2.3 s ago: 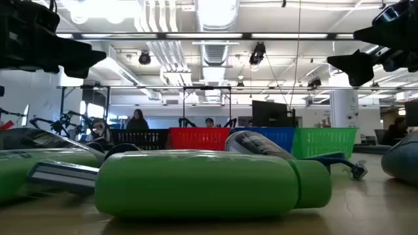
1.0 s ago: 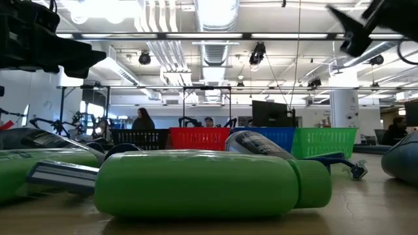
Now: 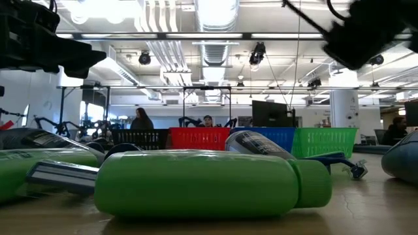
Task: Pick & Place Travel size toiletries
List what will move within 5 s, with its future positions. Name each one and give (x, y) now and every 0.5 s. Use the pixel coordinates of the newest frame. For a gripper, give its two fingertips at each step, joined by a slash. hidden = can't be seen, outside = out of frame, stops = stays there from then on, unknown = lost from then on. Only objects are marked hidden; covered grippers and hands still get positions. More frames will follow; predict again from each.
grey body wash bottle: (414, 159) (414, 159) (414, 159) (414, 159) (414, 159) (414, 159) (414, 159) (414, 159) (415, 159) (390, 131) (325, 62)
robot's right gripper: outside (407, 38)/outside outside/(303, 37) (315, 3)/(312, 27) (334, 43)/(319, 54) outside/(360, 85) outside/(406, 79) outside/(400, 85) outside/(383, 151) outside/(403, 167) (327, 39)/(316, 57)

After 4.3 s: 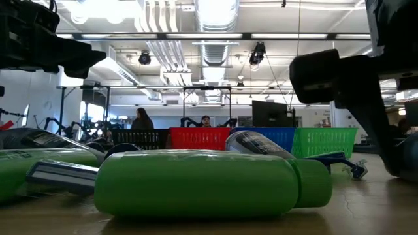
grey body wash bottle: (415, 159) (351, 89) (314, 61) (314, 113) (307, 133) hidden hidden hidden hidden hidden hidden
grey body wash bottle: (264, 155) (264, 155) (264, 155) (264, 155) (264, 155) (264, 155) (264, 155) (275, 155) (300, 155) (321, 154) (294, 68)
blue disposable razor: (323, 166) (323, 166) (323, 166) (323, 166) (323, 166) (323, 166) (323, 167) (330, 170) (344, 174) (358, 173) (361, 173)
robot's right gripper: outside/(403, 175) outside/(369, 86) (296, 65)/(311, 74) (298, 118)/(315, 124) (286, 130)/(316, 139) (252, 89)/(290, 105) (212, 123)/(259, 135) (229, 149)/(269, 154) (245, 163)/(294, 166) (273, 166)/(297, 167) (271, 77)/(288, 81)

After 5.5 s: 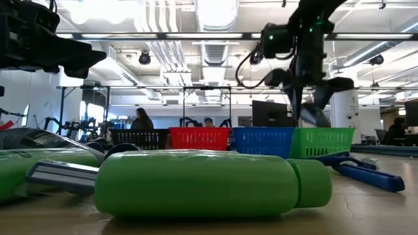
blue razor with clear cap: (336, 163) (336, 163) (337, 163) (337, 164) (339, 163) (281, 104) (253, 115) (251, 128) stops
blue disposable razor: (361, 173) (361, 173) (362, 173) (362, 173) (357, 172) (351, 168) stops
robot's left gripper: (104, 64)/(91, 58) (104, 64)/(91, 58) (104, 64)/(91, 58) (104, 64)/(91, 58) (104, 64)/(91, 58) (104, 64)/(91, 59) (106, 52)/(94, 55) (107, 59)/(102, 36) (93, 102)/(80, 93) (99, 133)/(77, 131) (99, 158)/(70, 165)
robot's right gripper: (298, 121)/(314, 122) (290, 98)/(314, 105) (311, 115)/(307, 121) (302, 162)/(298, 160) (317, 167)/(316, 167) (259, 88)/(260, 88) (248, 127)/(256, 129) (246, 108)/(262, 114) (252, 103)/(272, 109) (255, 104)/(272, 110) (258, 105)/(270, 110)

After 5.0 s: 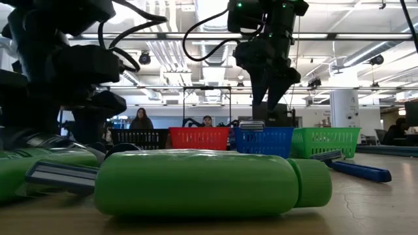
dark blue round container: (92, 153) (124, 121) (144, 102) hidden hidden hidden hidden hidden hidden hidden hidden
dark blue round container: (123, 157) (123, 157) (123, 157) (123, 157) (126, 157) (133, 157) (153, 155) (155, 141) (151, 126) hidden hidden
robot's left gripper: (99, 158)/(70, 165) (119, 125)/(118, 124) (149, 116)/(155, 113) (149, 80)/(125, 78) (176, 100)/(137, 101) (167, 148)/(120, 151) (161, 165)/(144, 168) (180, 96)/(181, 95) (153, 121)/(158, 118) (154, 118)/(167, 112) (169, 106)/(178, 98)
robot's right gripper: (258, 105)/(270, 110) (261, 91)/(271, 95) (261, 83)/(275, 89) (276, 96)/(291, 101) (282, 97)/(295, 102) (289, 98)/(300, 101) (288, 96)/(301, 100) (288, 80)/(303, 85) (299, 93)/(313, 95) (296, 92)/(311, 96) (295, 90)/(311, 95)

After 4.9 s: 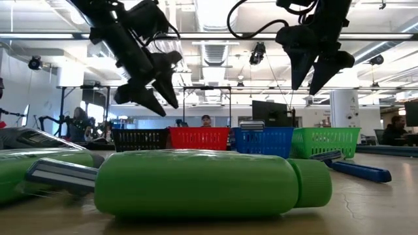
blue razor with clear cap: (251, 129) (251, 129) (253, 129) (255, 129) (257, 129) (252, 122) (248, 117) hidden hidden hidden hidden
blue disposable razor: (351, 168) (351, 168) (351, 168) (351, 168) (351, 168) (351, 168) (351, 168) (351, 168) (351, 168) (349, 168) (328, 151)
blue plastic basket: (263, 142) (263, 142) (263, 142) (263, 142) (263, 142) (258, 142) (254, 142) stops
robot's left gripper: (162, 110)/(174, 103) (179, 94)/(184, 83) (162, 81)/(163, 71) (161, 71)/(160, 62) (161, 70)/(160, 62) (161, 70)/(160, 62) (161, 70)/(160, 62) (161, 70)/(159, 62) (160, 72)/(158, 64) (158, 76)/(155, 69) (158, 76)/(155, 69)
robot's right gripper: (295, 90)/(311, 95) (261, 83)/(279, 97) (251, 121)/(267, 129) (247, 133)/(259, 138) (245, 141)/(253, 145) (242, 126)/(243, 127) (244, 125)/(246, 126) (240, 128)/(252, 131) (289, 100)/(316, 105) (318, 158)/(350, 158) (336, 175)/(337, 175)

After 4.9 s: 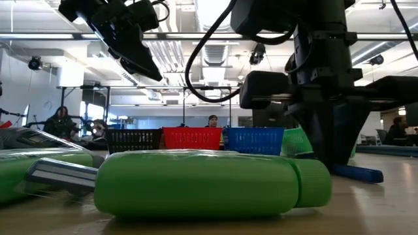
blue disposable razor: (340, 168) (284, 103) (251, 122) hidden hidden hidden hidden hidden hidden hidden hidden
grey body wash bottle: (42, 149) (42, 149) (42, 149) (42, 149) (42, 149) (42, 149) (42, 149) (47, 150) (52, 150) (72, 138) (109, 83)
robot's left gripper: (158, 76)/(155, 69) (158, 75)/(155, 68) (158, 77)/(155, 70) (159, 77)/(155, 70) (118, 92)/(105, 84) (95, 89)/(63, 71) (74, 118)/(15, 105) (69, 150)/(16, 151) (67, 162)/(15, 169) (68, 155)/(35, 158) (101, 110)/(80, 105)
robot's right gripper: (336, 177)/(341, 177) (276, 103)/(276, 103) (251, 132)/(252, 132) (246, 127)/(258, 130) (246, 101)/(268, 108) (279, 82)/(323, 98) (344, 75)/(386, 92) outside (409, 55)/outside (401, 41)/outside (330, 4)/(381, 46)

